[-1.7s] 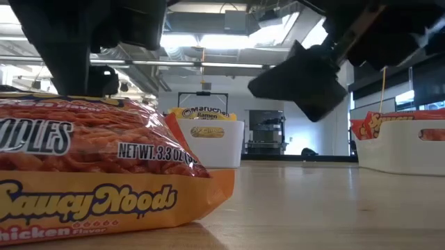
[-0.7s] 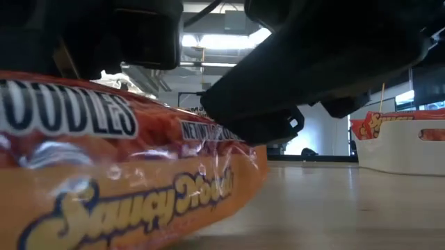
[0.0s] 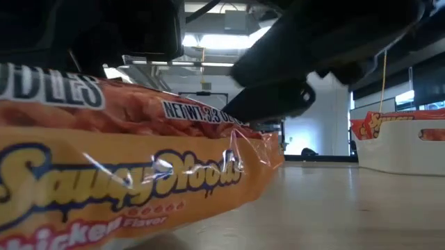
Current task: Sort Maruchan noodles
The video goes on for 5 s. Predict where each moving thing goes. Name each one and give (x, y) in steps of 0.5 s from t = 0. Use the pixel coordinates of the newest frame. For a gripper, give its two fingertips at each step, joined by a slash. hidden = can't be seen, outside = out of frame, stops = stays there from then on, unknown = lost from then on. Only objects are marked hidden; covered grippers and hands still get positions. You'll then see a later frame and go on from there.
red-orange Saucy Noods packet: (118, 156) (119, 154) (121, 152) (122, 149) (122, 138) (133, 122) (145, 107) (162, 114) (211, 115) (290, 74) (295, 43)
robot's left gripper: (55, 175)/(19, 142) (131, 108)/(121, 87) (128, 85)/(127, 84) (150, 77)/(150, 77) (169, 67)/(169, 67) (199, 68)/(199, 68) (216, 55)/(216, 55) (222, 56)/(221, 40) (237, 63)/(240, 40) (245, 55)/(249, 28) (228, 0)/outside
robot's right gripper: (232, 84)/(222, 122) (295, 30)/(263, 90) (280, 37)/(259, 89) (252, 76)/(249, 123) (215, 117)/(221, 162) (207, 91)/(207, 141) (180, 100)/(186, 134) (186, 124)/(190, 143) (241, 136)/(238, 146) (326, 78)/(314, 92) (343, 24)/(332, 42)

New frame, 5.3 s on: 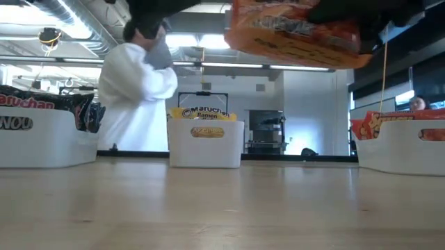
red-orange Saucy Noods packet: (298, 24) (261, 17) (229, 14) (226, 10) (227, 10) (227, 12) (239, 6) (240, 6) (229, 13) (221, 21) (224, 26)
robot's left gripper: outside (209, 19)/outside (224, 28)/outside (229, 18)/outside (231, 13)/outside (232, 15)/outside (230, 11)/outside outside (223, 12)/outside (215, 36)/(212, 14) (214, 39)/(211, 17)
robot's right gripper: (308, 20)/(303, 41) (271, 7)/(270, 29) (233, 3)/(237, 24) outside/(234, 20) outside/(236, 33) (230, 2)/(237, 35) outside/(235, 22) outside outside outside/(217, 13) (212, 8)/(214, 34)

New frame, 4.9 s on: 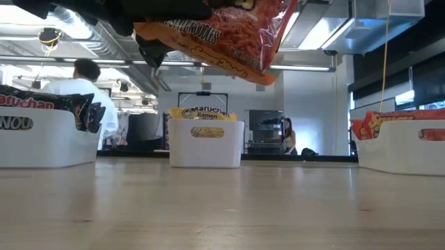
red-orange Saucy Noods packet: (219, 28) (245, 21) (334, 21) (392, 74) (409, 111) (405, 130) (393, 132) (380, 131) (371, 130) stops
white bin with red noodle packets: (412, 147) (412, 147) (412, 147) (412, 147) (412, 147) (410, 147) (398, 147) (384, 147) (373, 147) stops
robot's left gripper: (214, 39)/(212, 16) (212, 39)/(207, 6) (187, 55)/(176, 23) (190, 55)/(182, 25) stops
robot's right gripper: (213, 6)/(215, 38) (227, 6)/(226, 23) (333, 11)/(329, 22) (388, 77)/(385, 80) (414, 117)/(411, 116) (419, 137)/(417, 136) (375, 143)/(378, 145) (364, 125)/(363, 126) (364, 146)/(363, 141) (360, 127)/(358, 119) (358, 113)/(356, 109)

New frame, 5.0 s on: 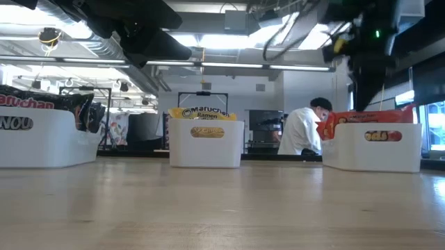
red-orange Saucy Noods packet: hidden hidden hidden hidden (424, 170) (417, 169) (409, 168) (403, 167) stops
robot's left gripper: (191, 55)/(182, 26) (187, 52)/(176, 20) (187, 51)/(175, 19) (189, 51)/(179, 21) (191, 47)/(183, 16) (230, 42)/outside (346, 117)/(381, 96) (288, 139)/(309, 139) (316, 93)/(342, 69) (315, 171)/(342, 176) (313, 170)/(339, 175)
robot's right gripper: (358, 113)/(356, 109) outside outside outside (402, 138)/(402, 144) outside outside outside outside (419, 124)/(411, 155) (413, 130)/(409, 171)

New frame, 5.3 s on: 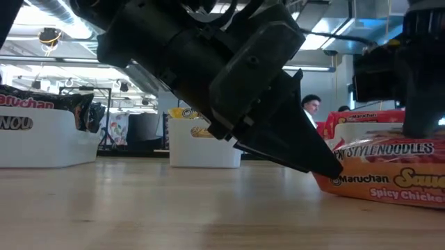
red-orange Saucy Noods packet: (372, 133) (372, 133) (372, 133) (372, 133) (372, 133) (373, 133) (381, 134) (387, 134) (389, 134) stops
red-orange Saucy Noods packet: (399, 168) (392, 167) (385, 98) (383, 66) (387, 87) (391, 109) (392, 119) (392, 127) (394, 129) stops
white bin with red noodle packets: (372, 147) (372, 147) (372, 147) (372, 147) (373, 147) (373, 147) (384, 147) (391, 147) (394, 147) (398, 147) (398, 147)
robot's left gripper: (312, 170)/(339, 175) (310, 167)/(336, 173) (264, 131)/(261, 125) (260, 136)/(254, 134) (261, 136)/(255, 134) (262, 135)/(257, 133) (266, 130)/(264, 128) (269, 127)/(270, 124) (272, 118)/(275, 112) (224, 37)/(209, 9) (174, 19)/outside
robot's right gripper: (410, 139)/(408, 182) (413, 144)/(401, 179) (438, 77)/(428, 93) (358, 36)/(358, 38) (370, 86)/(369, 85) (379, 113)/(376, 112) (387, 120)/(383, 119) (386, 143)/(383, 141) (387, 121)/(379, 120) (356, 54)/(350, 63) (349, 39)/(343, 48)

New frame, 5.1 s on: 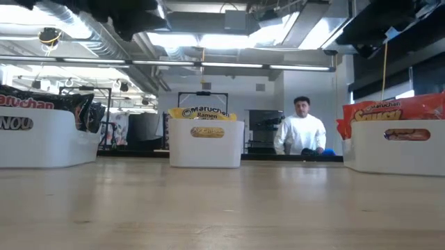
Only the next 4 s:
robot's left gripper: (169, 21)/(161, 4) (145, 35)/(139, 23) (135, 53)/(133, 45) (127, 62)/(125, 55) (124, 65)/(122, 58) (124, 70)/(122, 64) stops
robot's right gripper: (344, 33)/(339, 41) (342, 21)/(341, 23) (347, 34)/(347, 35) (362, 28)/(361, 29) (377, 39)/(376, 40) (366, 52)/(366, 53) stops

